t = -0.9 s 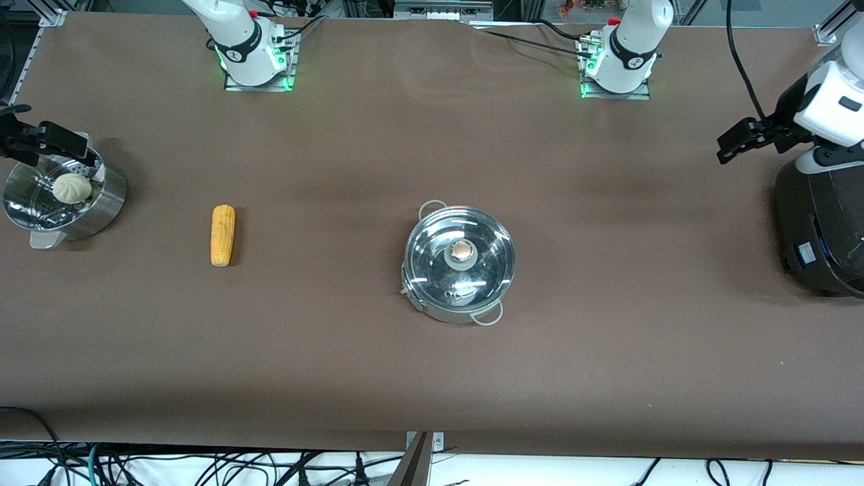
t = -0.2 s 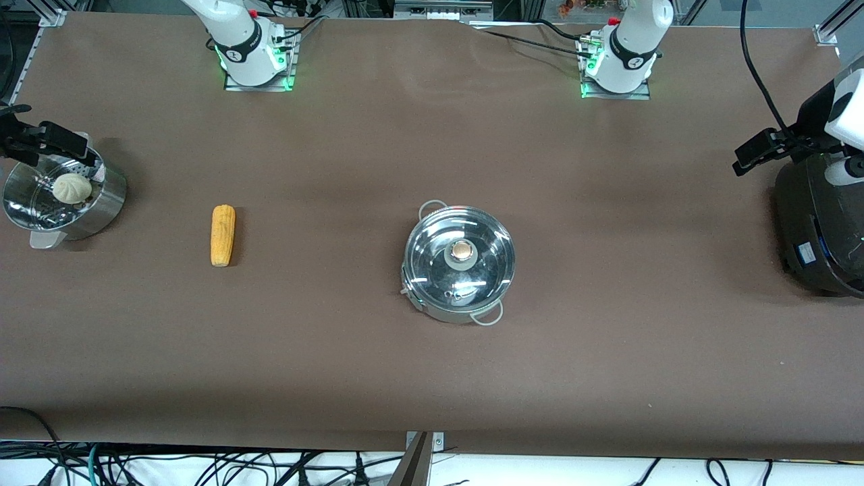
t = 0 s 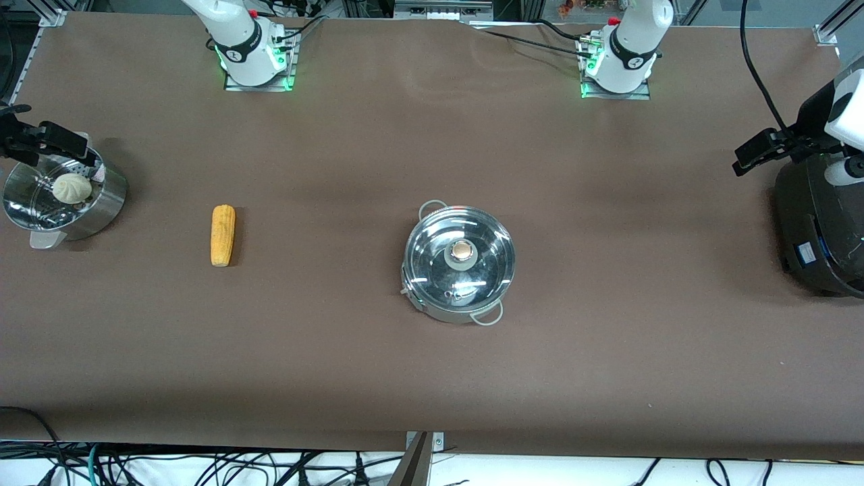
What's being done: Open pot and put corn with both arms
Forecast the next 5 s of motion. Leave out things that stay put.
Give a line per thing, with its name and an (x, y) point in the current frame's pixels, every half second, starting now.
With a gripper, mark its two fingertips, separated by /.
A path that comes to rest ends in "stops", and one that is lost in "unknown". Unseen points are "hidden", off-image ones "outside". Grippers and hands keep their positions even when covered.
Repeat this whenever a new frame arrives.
yellow corn cob: (223, 235) (223, 235) (223, 235) (223, 235) (223, 235) (223, 235) (223, 235) (223, 235) (211, 234) (202, 228) (233, 221)
glass pot lid: (460, 257) (460, 257) (460, 257) (460, 257) (460, 257) (460, 257) (460, 257) (460, 257) (460, 257) (460, 257) (487, 251)
robot's left gripper: (737, 170)/(790, 159) (734, 173)/(786, 163) (726, 168)/(777, 157) (722, 165)/(774, 157) (664, 173)/(713, 169) (531, 222)/(577, 212) (446, 237)/(487, 225) (437, 251)/(474, 239) (442, 259)/(478, 248) (449, 257)/(469, 251) (453, 254)/(474, 247)
robot's right gripper: (39, 161)/(91, 162) (39, 160)/(92, 161) (46, 162)/(99, 161) (63, 167)/(114, 166) (118, 204)/(161, 205) (161, 223)/(198, 227) (191, 234)/(225, 240) (208, 234)/(239, 239) (218, 239)/(232, 241) (197, 231)/(211, 232) (207, 221)/(221, 223)

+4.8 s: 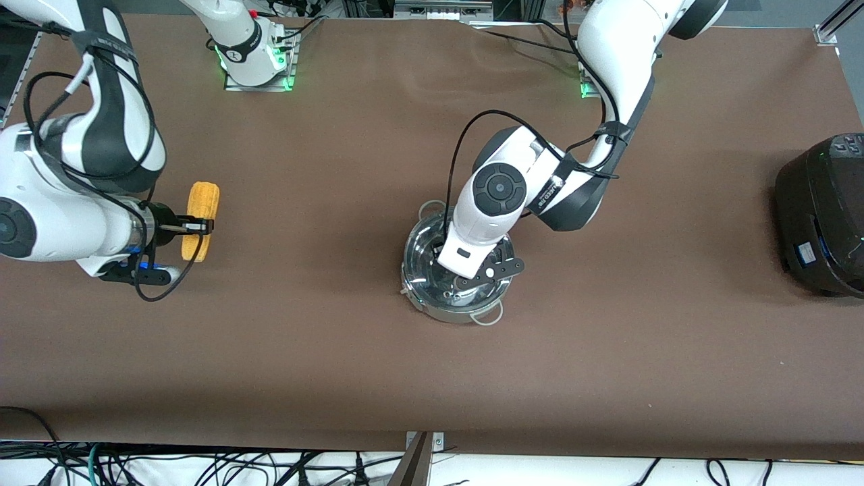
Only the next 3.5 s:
yellow corn cob: (198, 221) (290, 221) (382, 225) (449, 239) (458, 249) (457, 257) (453, 256) (450, 255)
glass pot lid: (460, 257) (529, 243) (600, 229) (648, 220) (643, 226) (638, 233) (635, 237) (632, 242)
robot's left gripper: (449, 257)/(470, 251) (484, 240)/(507, 233) (600, 225)/(625, 223) (645, 215)/(667, 213) (642, 222)/(662, 218) (634, 234)/(653, 230) (630, 239)/(650, 235) (643, 233)/(680, 226)
robot's right gripper: (196, 223)/(210, 224) (263, 216)/(277, 218) (383, 224)/(396, 227) (448, 242)/(460, 245) (449, 244)/(465, 248) (437, 246)/(471, 254) (372, 229)/(412, 237) (262, 223)/(309, 232)

